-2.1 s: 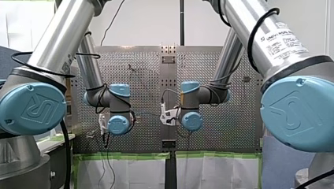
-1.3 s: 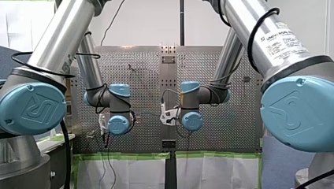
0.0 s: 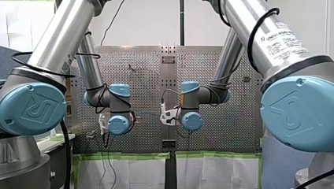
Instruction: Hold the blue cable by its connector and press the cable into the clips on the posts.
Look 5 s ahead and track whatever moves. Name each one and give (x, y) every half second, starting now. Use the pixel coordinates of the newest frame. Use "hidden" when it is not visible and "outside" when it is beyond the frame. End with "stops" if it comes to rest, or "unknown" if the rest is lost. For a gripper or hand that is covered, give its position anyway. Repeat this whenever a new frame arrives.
blue cable: (116, 142) (116, 142) (116, 142) (116, 142) (116, 142) (116, 143) (116, 145) (116, 150) (115, 149) (115, 145) (114, 138)
robot's left gripper: (131, 115) (131, 115) (131, 115) (131, 115) (131, 115) (131, 115) (131, 116) (127, 132) (126, 131) (126, 121) (123, 113)
robot's right gripper: (178, 112) (178, 112) (178, 112) (178, 112) (178, 112) (179, 119) (180, 121) (180, 121) (181, 120) (177, 107) (175, 99)

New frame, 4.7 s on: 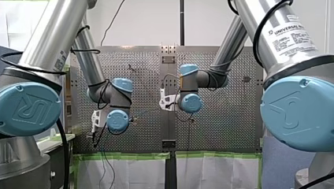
blue cable: (115, 142) (114, 136) (112, 131) (111, 126) (110, 124) stops
robot's left gripper: (125, 118) (123, 108) (121, 95) (123, 85) (122, 71) (123, 65) (123, 65) (123, 68) stops
robot's right gripper: (176, 101) (174, 97) (169, 92) (164, 86) (161, 82) (159, 79) (158, 77) (158, 77) (159, 72) (160, 72) (157, 71)

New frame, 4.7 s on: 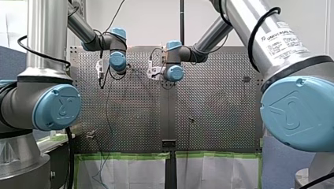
robot's right gripper: (160, 75) (156, 69) (157, 71) (158, 69) (162, 71) stops

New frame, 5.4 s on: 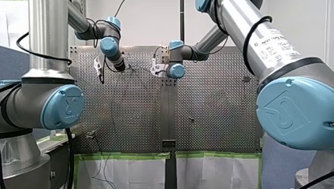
robot's left gripper: (122, 67) (125, 63) (128, 63) (128, 63) (130, 62) (135, 63) (137, 66) stops

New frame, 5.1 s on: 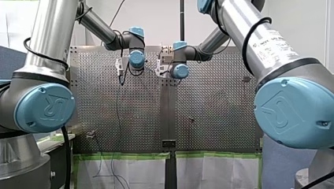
blue cable: (118, 122) (118, 122) (118, 122) (118, 122) (118, 122) (118, 121) (118, 120) (118, 114) (119, 112) (119, 109) (122, 108)
robot's left gripper: (140, 66) (140, 66) (141, 66) (142, 68) (143, 66) (143, 66) (148, 73) (156, 85) (160, 94) (165, 99) (169, 106)
robot's right gripper: (168, 73) (168, 73) (168, 74) (168, 74) (168, 74) (169, 75) (179, 85) (187, 96) (190, 102) (195, 110) (198, 114)

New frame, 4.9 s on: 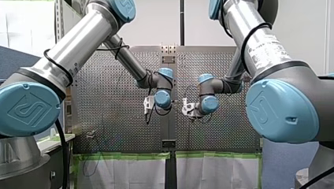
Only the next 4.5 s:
blue cable: (121, 108) (123, 108) (125, 106) (127, 107) (129, 107) (130, 107) (131, 107) stops
robot's left gripper: (169, 105) (171, 110) (174, 107) (175, 119) (176, 125) (179, 121) (183, 125) (185, 124) stops
robot's right gripper: (196, 114) (203, 114) (205, 118) (208, 123) (210, 122) (213, 122) (218, 121) (219, 119) stops

